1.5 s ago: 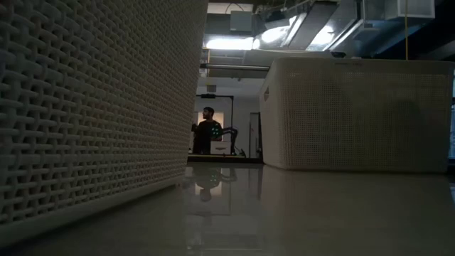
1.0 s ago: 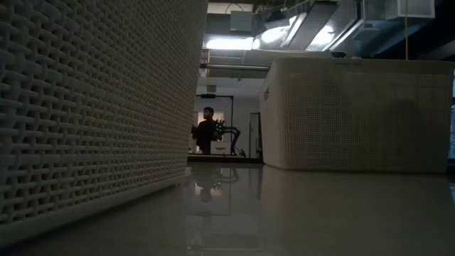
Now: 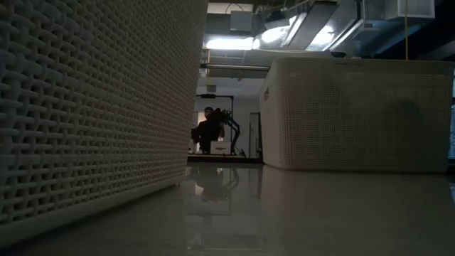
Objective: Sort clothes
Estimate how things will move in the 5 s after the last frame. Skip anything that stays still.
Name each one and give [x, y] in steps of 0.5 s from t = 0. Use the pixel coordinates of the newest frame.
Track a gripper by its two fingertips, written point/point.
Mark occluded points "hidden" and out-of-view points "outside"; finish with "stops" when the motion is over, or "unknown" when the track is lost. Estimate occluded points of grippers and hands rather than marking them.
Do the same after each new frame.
dark garment with tags: hidden [416, 65] [396, 69] [352, 56] [343, 33] [331, 31] hidden hidden hidden hidden hidden
gripper: outside outside outside outside outside outside [341, 71]/[347, 71] [340, 101]/[347, 101] [340, 115]/[355, 115] [335, 95]/[350, 96] [329, 68]/[341, 71]

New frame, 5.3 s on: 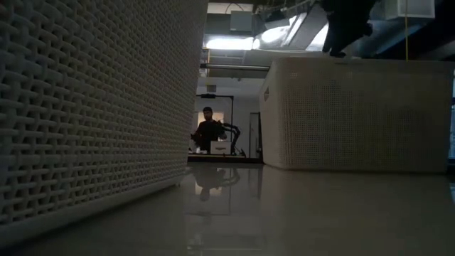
gripper: [325, 52]/[336, 55] [332, 32]/[339, 33] outside outside outside outside outside outside outside outside outside

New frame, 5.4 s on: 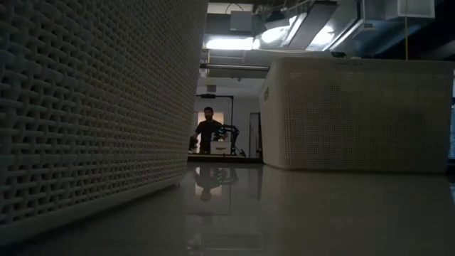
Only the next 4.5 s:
black socks: hidden hidden hidden hidden hidden hidden [396, 16] [411, 34] [409, 49] [411, 57]

